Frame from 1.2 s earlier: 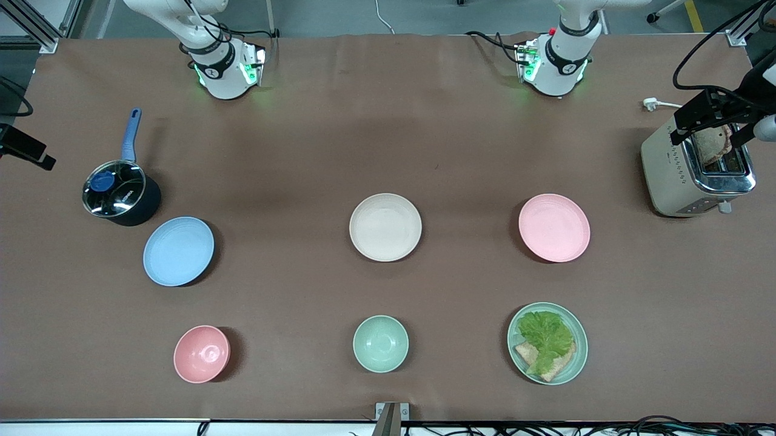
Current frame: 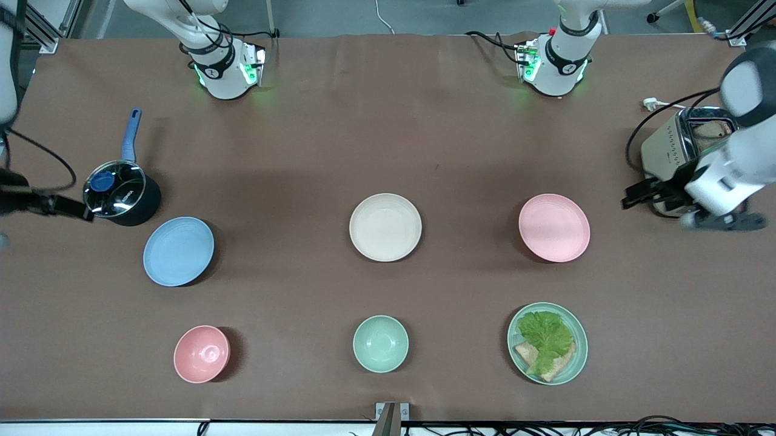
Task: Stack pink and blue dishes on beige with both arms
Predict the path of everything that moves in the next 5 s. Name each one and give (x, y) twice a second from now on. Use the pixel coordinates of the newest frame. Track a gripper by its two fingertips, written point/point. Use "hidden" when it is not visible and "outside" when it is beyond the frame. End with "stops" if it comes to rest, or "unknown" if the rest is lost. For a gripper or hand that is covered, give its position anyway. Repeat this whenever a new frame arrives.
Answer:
blue plate: (178, 251) (178, 251) (178, 251) (175, 251) (171, 252) (159, 249) (197, 239) (287, 228) (342, 218) (363, 211) (382, 208)
pink plate: (554, 228) (554, 228) (554, 228) (554, 231) (554, 234) (533, 228) (468, 222) (410, 224) (391, 227) stops
robot's left gripper: (626, 205)/(666, 207) (592, 229)/(623, 230) (582, 229)/(606, 228) (575, 228)/(593, 227) (580, 230)/(583, 229) (582, 229)/(584, 229) (493, 215)/(495, 215) (439, 218)/(441, 217) (416, 215)/(423, 213) (431, 232)/(462, 225) (496, 251)/(534, 246)
robot's right gripper: (51, 211)/(91, 216) (99, 247)/(126, 248) (140, 254)/(160, 252) (147, 250)/(160, 248) (151, 249)/(153, 249) (121, 245)/(122, 245) (147, 232)/(148, 232) (251, 218)/(252, 218) (311, 207)/(313, 207) (325, 208)/(327, 208) (349, 202)/(350, 202)

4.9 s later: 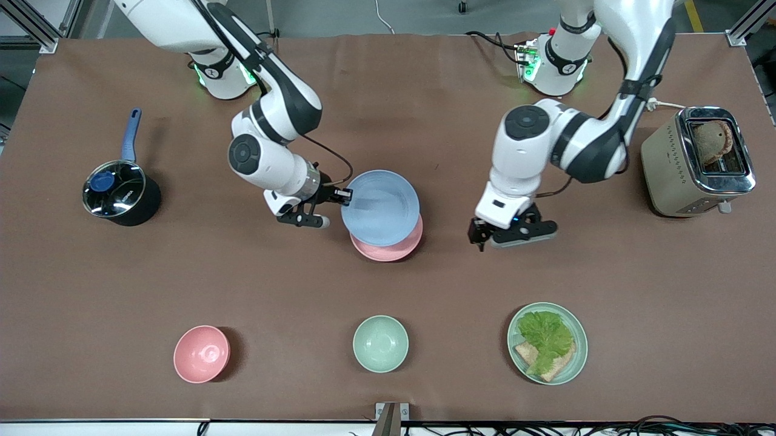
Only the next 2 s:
robot's left gripper: (482, 249)/(519, 242) (541, 236)/(583, 235) (645, 188)/(697, 189) (717, 139)/outside (729, 138)/outside
robot's right gripper: (346, 202)/(347, 202) (355, 205)/(357, 205) (341, 200)/(362, 203) (195, 179)/(234, 188) (23, 171)/(68, 181)

